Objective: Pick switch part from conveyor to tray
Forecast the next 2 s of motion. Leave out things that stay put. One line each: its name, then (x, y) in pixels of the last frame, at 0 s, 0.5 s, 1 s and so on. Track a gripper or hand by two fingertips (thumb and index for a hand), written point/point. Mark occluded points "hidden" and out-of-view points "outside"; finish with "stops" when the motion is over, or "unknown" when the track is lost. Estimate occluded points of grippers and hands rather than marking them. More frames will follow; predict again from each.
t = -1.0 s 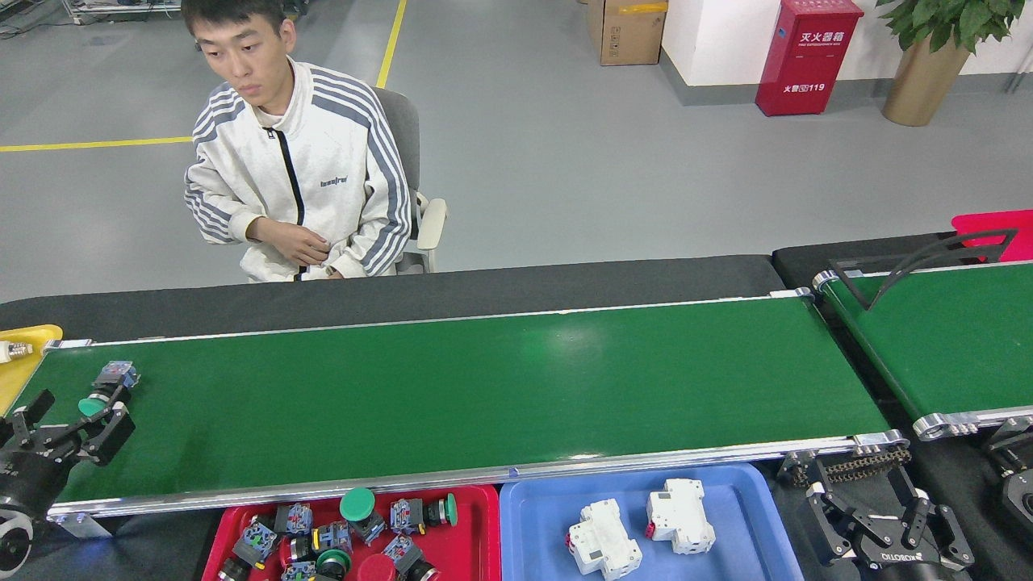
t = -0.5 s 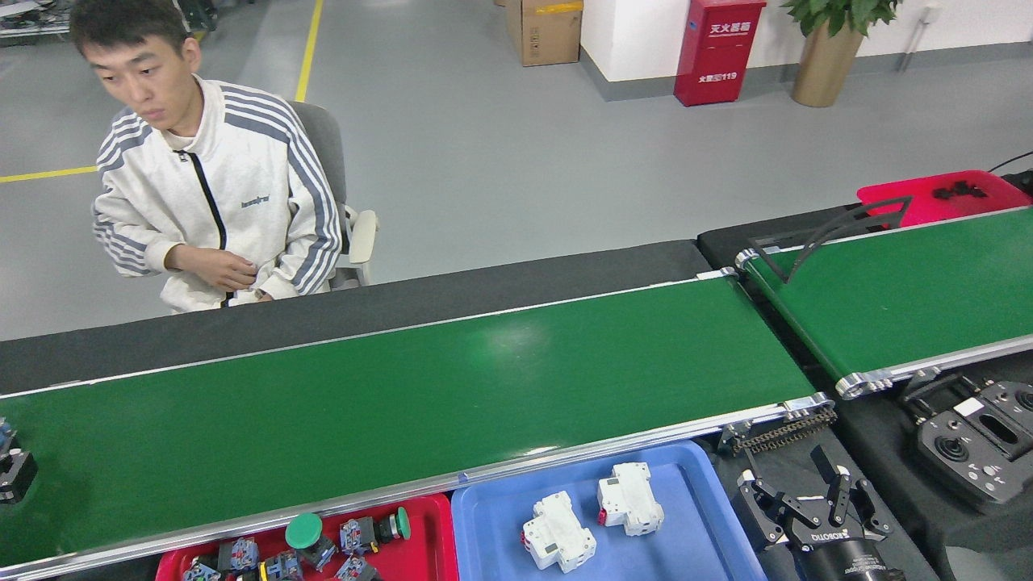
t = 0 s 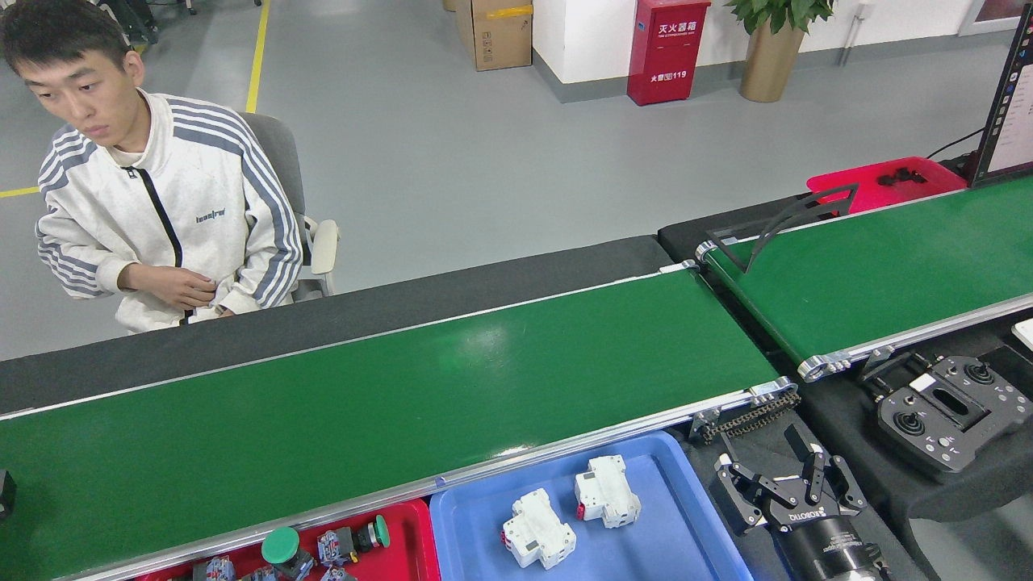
green push-button switch: hidden (48, 438) (267, 499) (351, 556) (362, 551)
human hand on the left: (211, 282)/(213, 297) (261, 273)/(263, 286) (311, 252)/(315, 264) (322, 259)/(330, 271) (357, 257)/(365, 268)
robot's left gripper: outside (51, 447)/(80, 439) (247, 511)/(280, 537) (207, 558)/outside (58, 575)/(143, 576)
robot's right gripper: (792, 431)/(724, 437) (793, 437)/(726, 443) (851, 459)/(779, 458) stops

